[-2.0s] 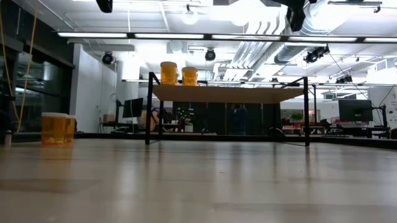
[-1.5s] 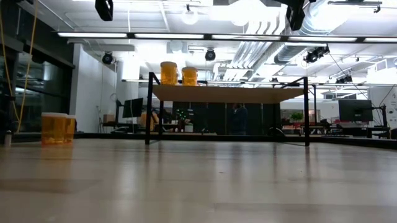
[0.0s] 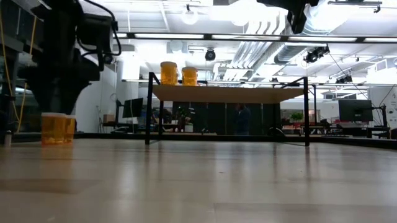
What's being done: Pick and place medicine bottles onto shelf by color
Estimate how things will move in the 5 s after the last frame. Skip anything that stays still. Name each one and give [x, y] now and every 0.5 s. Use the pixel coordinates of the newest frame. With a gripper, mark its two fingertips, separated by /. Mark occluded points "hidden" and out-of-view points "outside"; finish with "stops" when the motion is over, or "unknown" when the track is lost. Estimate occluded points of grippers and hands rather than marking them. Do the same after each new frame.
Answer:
amber pill bottle with white cap: [54, 129] [54, 129] [58, 126] [74, 115] [98, 89] [141, 41] [161, 53] [181, 66] [188, 70] stops
robot's left gripper: [48, 113]/[68, 115] [47, 123]/[71, 125] [48, 125]/[68, 126] [60, 119]/[75, 118] [93, 89]/[105, 81] [148, 32]/[156, 19] [191, 47]/[197, 41] [185, 66]/[190, 64] stops
robot's right gripper: outside [257, 2]/[257, 2] [257, 2]/[257, 2] [257, 2]/[257, 2] [257, 2]/[257, 2] [258, 7]/[258, 7] stops

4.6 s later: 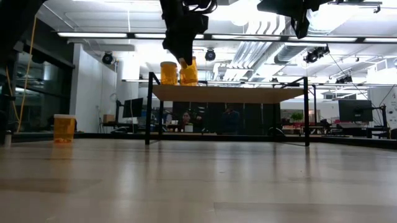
robot's left gripper: [185, 67]/[189, 65] [184, 68]/[189, 65] [184, 67]/[189, 65] [187, 67]/[192, 65] [184, 68]/[189, 67] [184, 68]/[189, 67] [185, 68]/[190, 67] [182, 73]/[188, 72] [183, 72]/[189, 70] [180, 59]/[187, 56] [191, 12]/outside

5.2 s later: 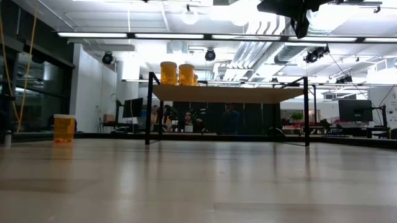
amber bottle with orange pills: [65, 128] [65, 128] [65, 128] [65, 128] [65, 128] [64, 128] [62, 128] [64, 128] [65, 128] [86, 110] [98, 73]
robot's left gripper: outside outside [121, 1]/outside [81, 76]/[96, 70] [61, 111]/[78, 112] [55, 116]/[73, 117] [57, 122]/[75, 123] [59, 122]/[73, 123] [60, 122]/[73, 122] [82, 108]/[93, 104] [92, 86]/[99, 78]
robot's right gripper: [258, 9]/[258, 9] [258, 7]/[258, 7] outside [256, 2]/[256, 2] stops

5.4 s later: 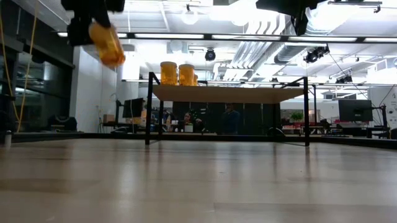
amber bottle with orange pills: [107, 44] [157, 10] [210, 30] [223, 58] [220, 63] [214, 64] [211, 74] [209, 81] stops
robot's left gripper: [105, 49]/[108, 32] [143, 7]/outside [214, 22]/[220, 12] [217, 58]/[225, 54] [217, 58]/[225, 54] [214, 58]/[223, 55] [209, 73]/[218, 72] [206, 76]/[215, 76] [204, 76]/[216, 76] [207, 71]/[220, 69] [207, 46]/[219, 44]
robot's right gripper: [257, 6]/[257, 6] [256, 4]/[256, 4] outside [239, 44]/[239, 44] [231, 62]/[231, 62] [228, 65]/[228, 65] [247, 61]/[247, 61] [252, 54]/[252, 54] stops

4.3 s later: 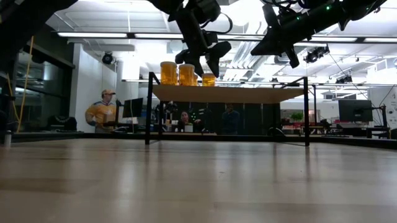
robot's left gripper: [204, 76]/[217, 75] [209, 54]/[221, 52] [218, 10]/outside outside outside outside outside outside outside outside outside
robot's right gripper: [251, 54]/[251, 54] [251, 54]/[251, 54] [251, 55]/[251, 55] [246, 47]/[246, 47] outside outside outside outside outside outside [260, 1]/[260, 1]

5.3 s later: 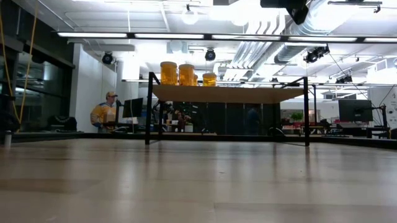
amber bottle with orange pills: hidden hidden hidden hidden hidden hidden [100, 15] [200, 16] [204, 30] [207, 44] [210, 59]
robot's left gripper: outside outside outside outside outside outside [116, 12]/outside [207, 21]/[209, 16] [212, 40]/[216, 38] [217, 38]/[221, 35] [212, 60]/[219, 57]
robot's right gripper: [262, 5]/[262, 5] [264, 10]/[264, 10] [265, 13]/[265, 13] [266, 13]/[266, 13] [266, 14]/[266, 14] [266, 14]/[266, 14] [263, 10]/[263, 10] [245, 0]/[245, 0] [225, 33]/[225, 33] [222, 48]/[222, 48] [245, 43]/[245, 43]

